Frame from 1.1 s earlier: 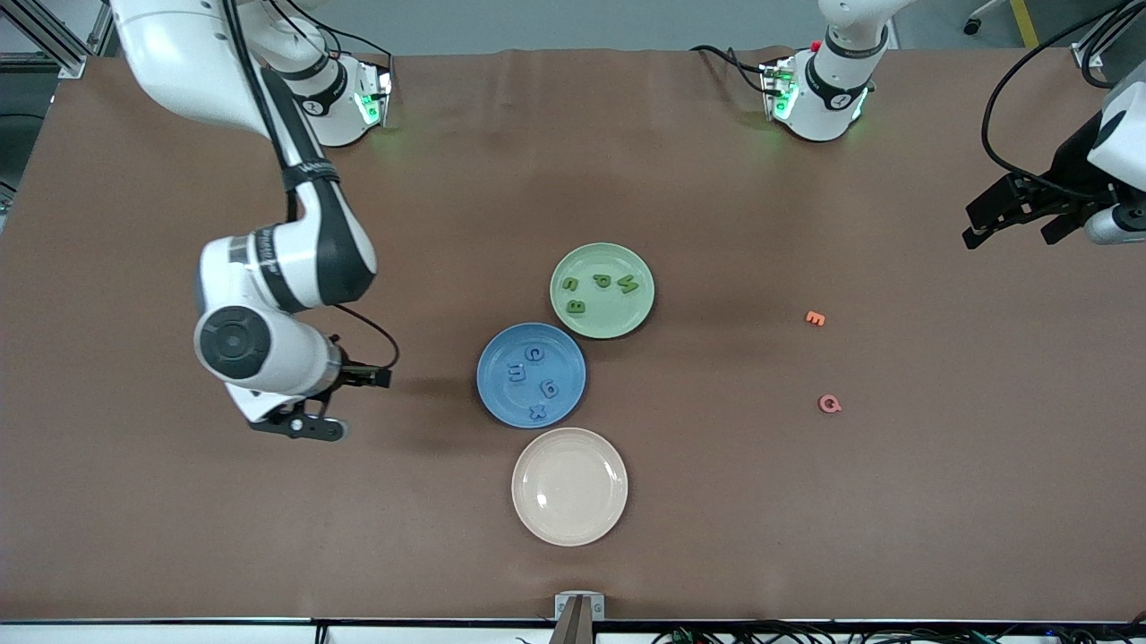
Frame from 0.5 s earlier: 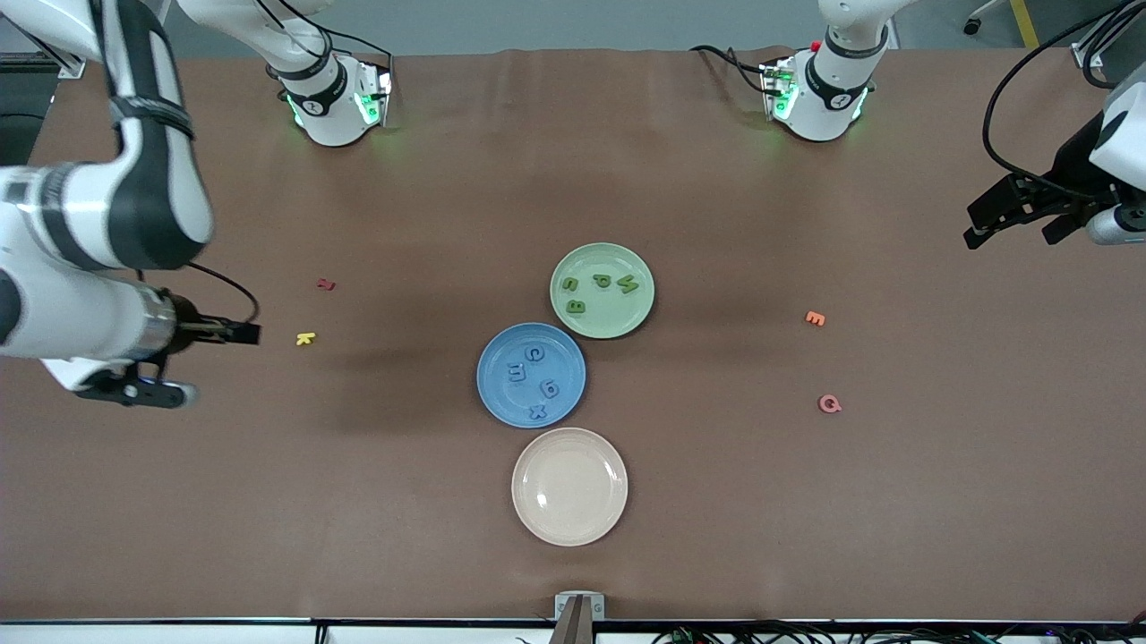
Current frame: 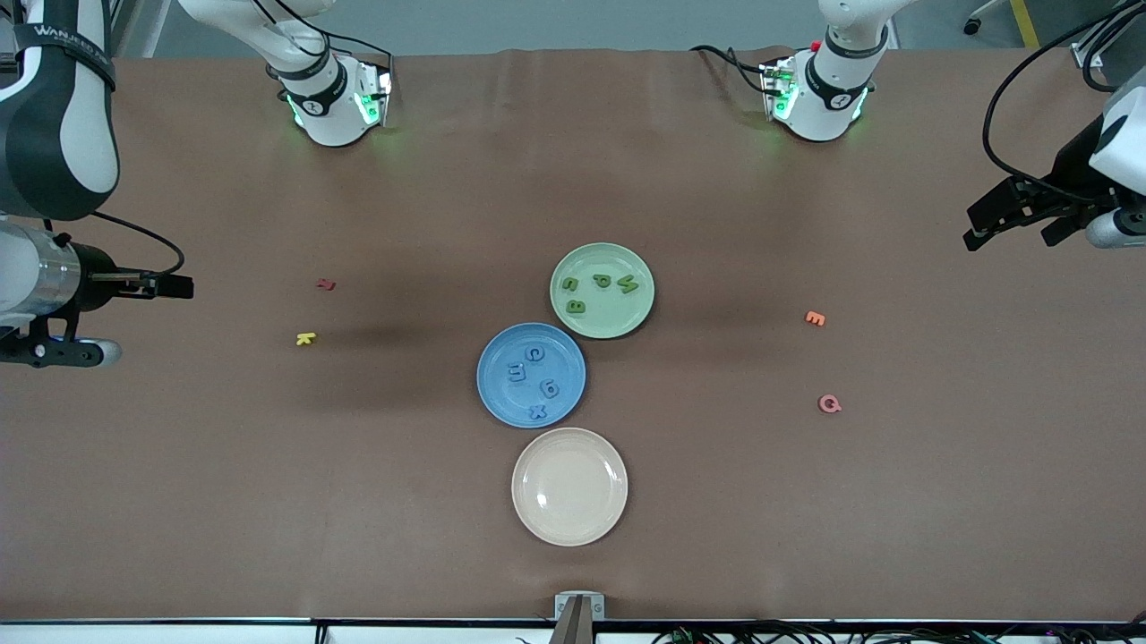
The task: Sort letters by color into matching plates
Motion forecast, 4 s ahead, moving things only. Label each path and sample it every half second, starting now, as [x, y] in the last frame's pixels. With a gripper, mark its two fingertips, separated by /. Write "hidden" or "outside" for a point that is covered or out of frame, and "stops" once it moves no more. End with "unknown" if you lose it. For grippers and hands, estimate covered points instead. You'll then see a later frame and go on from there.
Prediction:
robot's left gripper: [970, 246]/[1042, 241] [990, 273]/[1060, 269] [986, 273]/[1056, 270] [965, 260]/[1038, 259] [967, 256]/[1040, 254] [973, 256]/[1047, 253] [968, 255]/[1042, 253] [970, 255]/[1043, 253] [977, 252]/[1051, 250]
robot's right gripper: [123, 286]/[191, 290] [78, 288]/[148, 296] [65, 295]/[136, 303] [53, 299]/[123, 306] [42, 273]/[114, 279] [40, 237]/[111, 242] [25, 213]/[98, 217] [18, 198]/[93, 202] [14, 188]/[89, 192]

